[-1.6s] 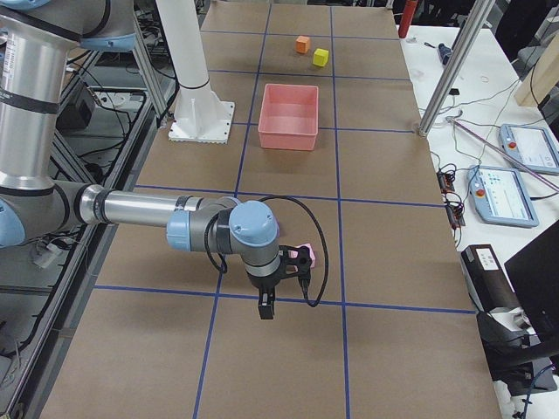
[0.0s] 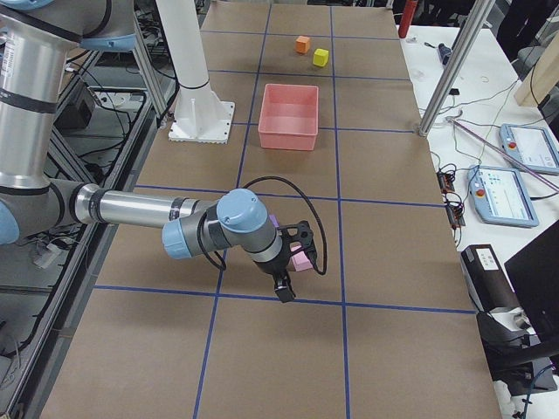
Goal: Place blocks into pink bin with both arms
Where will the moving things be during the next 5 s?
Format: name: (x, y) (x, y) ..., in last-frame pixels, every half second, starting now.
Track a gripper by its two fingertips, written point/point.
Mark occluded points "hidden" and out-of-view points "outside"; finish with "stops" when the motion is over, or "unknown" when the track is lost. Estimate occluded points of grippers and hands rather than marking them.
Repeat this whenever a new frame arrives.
orange cube: (302, 44) (302, 44) (302, 44) (302, 44) (302, 44) (303, 45) (306, 46) (308, 47) (295, 75) (282, 105) (273, 123)
robot's left gripper: outside (316, 5)/(310, 11) (312, 27)/(305, 33) (308, 37)/(302, 44) (305, 41)/(299, 48) (304, 44)/(300, 49) (306, 35)/(302, 39) (309, 46)/(306, 49) (296, 70)/(294, 76) (280, 90)/(278, 97) (281, 87)/(277, 97)
robot's right gripper: (286, 265)/(292, 296) (284, 256)/(289, 287) (284, 256)/(289, 287) (284, 256)/(289, 287) (283, 256)/(289, 287) (283, 256)/(289, 287) (286, 250)/(290, 281) (291, 231)/(293, 259) (291, 217)/(292, 244) (288, 205)/(290, 230) (279, 204)/(284, 226)

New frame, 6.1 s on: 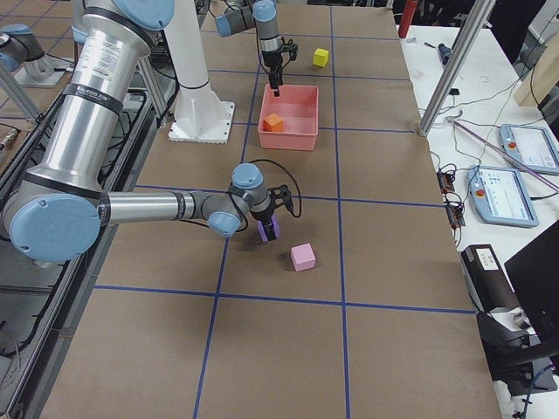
purple cube: (268, 228) (270, 221) (272, 213) (284, 169) (293, 129) (295, 102) (295, 111) (295, 119) stops
robot's left gripper: (280, 87)/(277, 97) (280, 87)/(277, 97) (291, 69)/(285, 79) (305, 56)/(295, 66) (310, 50)/(300, 59) (320, 51)/(309, 58) (325, 44)/(315, 51) (325, 46)/(319, 53) (325, 48)/(320, 55) (324, 54)/(318, 61) (323, 55)/(318, 62)
robot's right gripper: (268, 217)/(274, 238) (265, 219)/(270, 239) (270, 206)/(273, 220) (282, 168)/(282, 181) (293, 118)/(291, 129) (296, 95)/(293, 104) (298, 86)/(293, 100) (304, 84)/(300, 99) (305, 89)/(302, 105) (305, 91)/(302, 107) (308, 97)/(307, 113)

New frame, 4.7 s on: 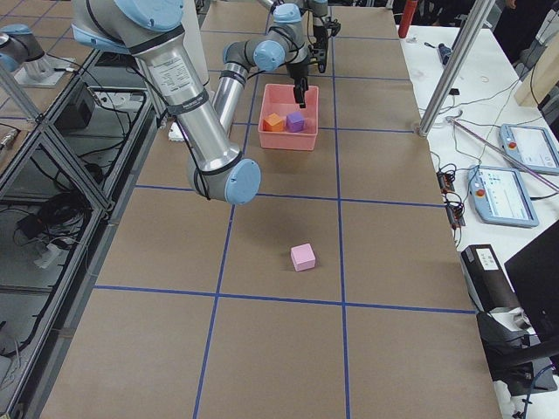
yellow cube: (321, 58) hidden hidden hidden (298, 79) (287, 108) stops
pink cube: (302, 257) (302, 257) (302, 257) (302, 257) (302, 257) (302, 257) (302, 257) (302, 257) (302, 257) (302, 257) (310, 216)
robot's left gripper: (323, 54)/(318, 62) (323, 57)/(318, 62) (324, 53)/(320, 58) (320, 49)/(317, 54) (298, 72)/(296, 77) (295, 73)/(290, 83) (296, 73)/(290, 83) (295, 73)/(290, 83) (295, 73)/(290, 83) (295, 73)/(290, 83) (298, 62)/(290, 72)
robot's right gripper: (306, 92)/(303, 108) (312, 99)/(312, 116) (326, 124)/(330, 142) (327, 161)/(335, 181) (322, 197)/(332, 220) (312, 223)/(321, 247) (312, 241)/(319, 265) (308, 242)/(314, 265) (303, 247)/(309, 270) (300, 248)/(306, 269) (309, 219)/(312, 233)

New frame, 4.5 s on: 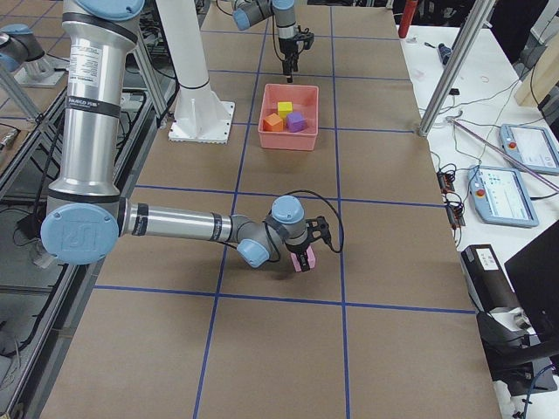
pink cube: (302, 257) (310, 214) (314, 171) (308, 126) (300, 126) (293, 131) hidden hidden hidden hidden (293, 131)
robot's left gripper: (295, 73)/(290, 83) (298, 62)/(290, 71) (313, 40)/(304, 50) (323, 23)/(313, 32) (322, 20)/(313, 30) (321, 20)/(312, 30) (321, 20)/(313, 30) (322, 7)/(317, 16) outside/(311, 1) outside outside
robot's right gripper: (300, 248)/(306, 268) (309, 217)/(312, 232) (316, 163)/(315, 176) (312, 121)/(309, 132) (301, 107)/(296, 117) (299, 100)/(292, 115) (318, 105)/(314, 121) (333, 139)/(336, 157) (331, 199)/(342, 222) (310, 255)/(321, 285) (292, 281)/(297, 314)

